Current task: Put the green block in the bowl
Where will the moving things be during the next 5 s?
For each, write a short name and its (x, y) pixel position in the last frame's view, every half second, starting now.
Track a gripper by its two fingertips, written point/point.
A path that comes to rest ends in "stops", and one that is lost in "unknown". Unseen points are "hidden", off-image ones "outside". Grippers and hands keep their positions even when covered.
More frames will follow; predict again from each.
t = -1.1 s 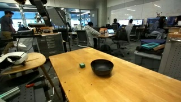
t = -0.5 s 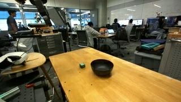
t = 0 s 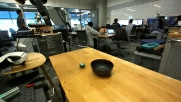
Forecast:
green block: (82, 65) (82, 65) (82, 65) (82, 65) (82, 65) (82, 65) (82, 65) (82, 65) (82, 65) (82, 65) (84, 62)
gripper: (49, 24)/(51, 26) (49, 24)/(51, 26) (56, 30)/(56, 31) (64, 38)/(62, 37) (73, 45)/(70, 44) (79, 51)/(76, 49) (83, 57)/(80, 55) (82, 63)/(80, 60) (82, 66)/(80, 63) (81, 66)/(80, 64) (84, 64)/(82, 62)

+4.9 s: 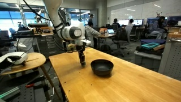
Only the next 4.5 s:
green block: (83, 64) (88, 58) (94, 54) (98, 55) (99, 59) (100, 63) (101, 68) stops
gripper: (83, 65)/(81, 63) (88, 60)/(86, 59) (93, 55)/(92, 54) (98, 56)/(97, 54) (100, 61)/(100, 59) (99, 66)/(99, 64) (100, 67)/(100, 63) (101, 65)/(101, 60) (101, 57)/(100, 53) (94, 50)/(91, 48)

